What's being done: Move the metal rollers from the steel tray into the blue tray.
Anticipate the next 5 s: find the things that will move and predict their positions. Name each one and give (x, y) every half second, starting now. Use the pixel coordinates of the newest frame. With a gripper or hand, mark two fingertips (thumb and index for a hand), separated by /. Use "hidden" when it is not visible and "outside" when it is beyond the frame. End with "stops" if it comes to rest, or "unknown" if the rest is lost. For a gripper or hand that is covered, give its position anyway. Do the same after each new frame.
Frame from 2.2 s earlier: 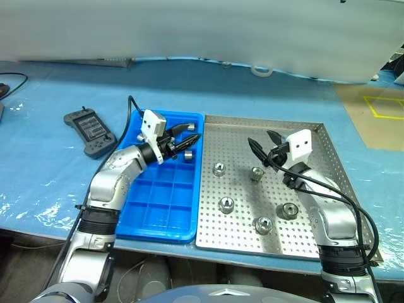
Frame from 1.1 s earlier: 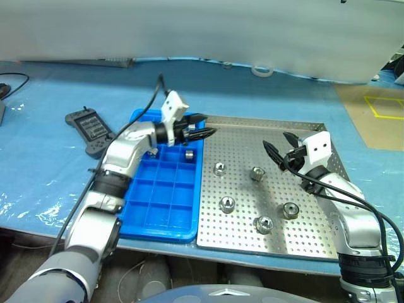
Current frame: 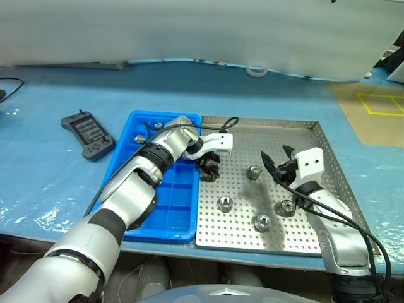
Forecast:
metal roller: (215, 169) (210, 170) (205, 169) (206, 167) (208, 166) (206, 166) (202, 167) (197, 166) (198, 159) (192, 148) (169, 133)
metal roller: (254, 172) (252, 172) (251, 171) (254, 172) (256, 173) (252, 172) (248, 170) (243, 168) (244, 170) (250, 172) (258, 175)
metal roller: hidden hidden hidden hidden hidden (310, 180) (305, 177) (299, 174) (300, 175) (303, 176) hidden
left gripper: (218, 163)/(217, 177) (217, 165)/(215, 173) (214, 154)/(215, 160) (216, 135)/(219, 146) (220, 130)/(223, 148) (218, 147)/(218, 168) (207, 159)/(204, 176) (202, 162)/(198, 174) (204, 157)/(202, 166) (198, 143)/(199, 153) (172, 125)/(177, 135)
right gripper: (261, 151)/(282, 145) (259, 152)/(280, 146) (256, 143)/(277, 137) (252, 138)/(272, 130) (248, 141)/(268, 134) (247, 148)/(268, 142) (247, 150)/(268, 145) (246, 151)/(267, 147) (244, 149)/(265, 144) (231, 147)/(249, 138) (205, 146)/(218, 129)

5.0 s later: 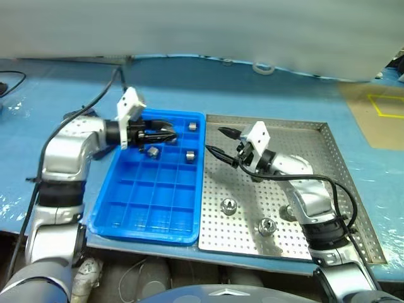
metal roller: (169, 133) (153, 143) (146, 155) (149, 159) (147, 161) (145, 162) hidden (109, 179) (108, 179) (94, 160) (186, 154)
metal roller: (229, 206) (237, 209) (244, 211) (241, 208) (239, 207) (230, 205) (217, 203) (213, 202) (214, 207) stops
metal roller: (258, 175) (268, 181) (276, 185) (273, 183) (272, 181) (261, 176) (244, 169) (239, 168) (239, 167) stops
metal roller: hidden (329, 195) (340, 205) (336, 202) hidden hidden hidden (288, 171) stops
left gripper: (172, 125)/(177, 135) (156, 137)/(162, 143) (149, 150)/(156, 153) (147, 145)/(159, 151) (169, 132)/(180, 143) (198, 141)/(203, 156) (220, 173)/(218, 192) (220, 185)/(217, 203) (221, 190)/(214, 208) (221, 192)/(212, 211) (222, 195)/(212, 214)
right gripper: (205, 146)/(218, 129) (195, 150)/(202, 131) (190, 155)/(193, 134) (200, 159)/(206, 138) (216, 151)/(226, 133) (239, 150)/(255, 136) (258, 162)/(279, 150) (258, 169)/(278, 158) (257, 177)/(278, 166) stops
human hand: outside outside outside outside outside (165, 100)/(162, 97) (113, 158)/(106, 158) (108, 175)/(102, 175) (107, 179)/(102, 178) (93, 156)/(89, 156) (186, 151)/(183, 149)

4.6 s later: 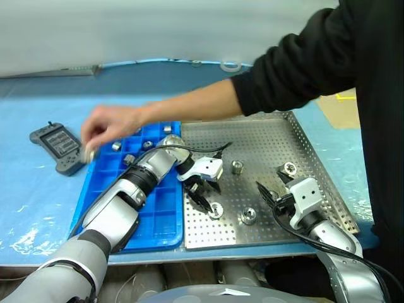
metal roller: (90, 155) (210, 154) (255, 165) (255, 168) (256, 167) (256, 167) (257, 167) hidden hidden hidden hidden
metal roller: (215, 210) (215, 208) (215, 206) (219, 197) (222, 191) (223, 191) (220, 168) (182, 142) (149, 147) (146, 151) (151, 154)
metal roller: (237, 167) (236, 167) (234, 166) (234, 166) (235, 166) (235, 166) (235, 166) (255, 173) hidden (276, 185) (277, 185)
metal roller: (288, 169) (288, 169) (286, 168) (285, 167) (286, 167) (287, 167) hidden hidden (345, 207) (342, 206) (340, 205)
left gripper: (220, 193)/(211, 211) (222, 196)/(212, 215) (223, 198)/(213, 216) (224, 191)/(218, 206) (225, 184)/(222, 198) (224, 185)/(222, 199) (221, 162)/(221, 175) (181, 136)/(185, 149) (146, 144)/(154, 155) (142, 149)/(152, 157) (150, 144)/(164, 156)
right gripper: (256, 182)/(276, 171) (255, 178)/(276, 168) (255, 178)/(276, 167) (255, 176)/(276, 165) (255, 173)/(274, 161) (254, 174)/(273, 161) (246, 163)/(264, 150) (215, 152)/(227, 135) (192, 153)/(199, 134) (192, 154)/(198, 135) (200, 150)/(207, 131)
human hand: (89, 150)/(85, 151) (210, 151)/(207, 149) (262, 151)/(259, 147) outside outside outside outside outside outside outside outside

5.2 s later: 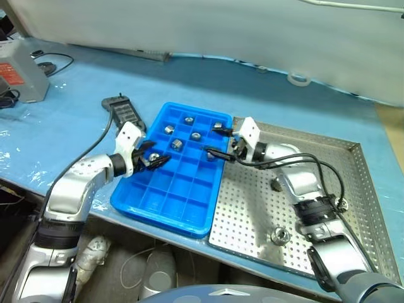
metal roller: hidden hidden hidden (267, 171) (267, 171) (267, 171) (264, 170) (285, 184) hidden hidden hidden
metal roller: (154, 158) (139, 166) (124, 174) (113, 180) (113, 180) (113, 180) (110, 181) (135, 169) (149, 161) (149, 159) (142, 161)
metal roller: (277, 184) (266, 178) (254, 173) (246, 167) (245, 162) (244, 156) (232, 139) (169, 145) (137, 183) (136, 184) (127, 195)
metal roller: (340, 205) (325, 193) (310, 181) (299, 172) hidden hidden hidden hidden (338, 204) (338, 206) hidden
left gripper: (155, 142)/(170, 157) (188, 146)/(201, 162) (220, 149)/(232, 166) (245, 158)/(252, 171) (244, 154)/(249, 167) (243, 150)/(246, 162) (229, 134)/(233, 146) (166, 143)/(173, 153) (131, 182)/(142, 192) (135, 177)/(146, 188) (159, 149)/(168, 163)
right gripper: (204, 148)/(211, 129) (231, 151)/(245, 136) (258, 154)/(278, 143) (280, 157)/(305, 148) (273, 153)/(297, 144) (266, 149)/(289, 140) (254, 140)/(276, 128) (204, 141)/(215, 123) (179, 151)/(185, 130) (183, 153)/(189, 132) (199, 152)/(207, 132)

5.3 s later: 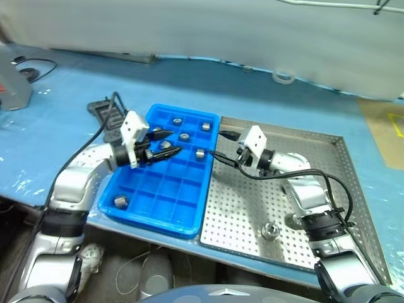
metal roller: (286, 188) (271, 176) (257, 169) (250, 164) (247, 162) (241, 159) (239, 158) (210, 138) (183, 154) (158, 179) (158, 181)
metal roller: (138, 162) (118, 174) (103, 186) (97, 192) (93, 196) (86, 201) (81, 206) hidden hidden (152, 159) (146, 159)
metal roller: (121, 202) (103, 219) (92, 234) (88, 240) hidden hidden hidden hidden hidden (133, 199) (128, 199)
metal roller: hidden (300, 175) (287, 167) (280, 161) (276, 159) (269, 156) (263, 154) (269, 155) hidden hidden (333, 198)
left gripper: (174, 132)/(182, 148) (240, 160)/(243, 177) (263, 157)/(267, 175) (254, 148)/(262, 161) (248, 153)/(253, 164) (242, 154)/(246, 163) (241, 154)/(245, 162) (213, 131)/(218, 143) (186, 147)/(191, 158) (160, 173)/(167, 183) (160, 166)/(171, 180)
right gripper: (208, 151)/(218, 132) (271, 162)/(291, 149) (286, 162)/(312, 151) (285, 162)/(310, 152) (278, 165)/(303, 155) (277, 168)/(302, 159) (276, 163)/(301, 154) (245, 145)/(264, 131) (217, 149)/(227, 130) (191, 158)/(194, 136) (204, 165)/(208, 147)

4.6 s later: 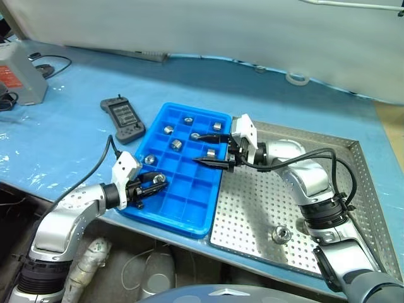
metal roller: (159, 180) (157, 181) (153, 186) (146, 186) (144, 186) (144, 186) (145, 186) (145, 187) (155, 183) (162, 179) (163, 179)
metal roller: (150, 160) (145, 158) hidden hidden hidden hidden hidden (129, 169) (140, 164) (148, 160) (150, 159)
metal roller: (131, 200) (128, 199) (123, 204) hidden hidden hidden hidden (114, 213) (124, 206) (131, 199) (132, 198)
metal roller: hidden (333, 198) (330, 195) (315, 187) (315, 183) (316, 183) (285, 169) (247, 152) (211, 152) (184, 160) (185, 169)
left gripper: (161, 174)/(168, 183) (160, 164)/(172, 179) (199, 147)/(207, 167) (219, 145)/(225, 166) (222, 144)/(228, 165) (222, 145)/(229, 165) (206, 142)/(213, 163) (186, 139)/(192, 160) (157, 145)/(167, 165) (151, 144)/(163, 162) (160, 142)/(172, 160)
right gripper: (192, 159)/(196, 138) (207, 167)/(211, 149) (251, 194)/(260, 175) (287, 166)/(307, 154) (301, 171)/(322, 164) (304, 181)/(321, 178) (275, 171)/(288, 166) (238, 156)/(247, 147) (203, 158)/(211, 147) (177, 169)/(182, 155) (189, 169)/(196, 150)

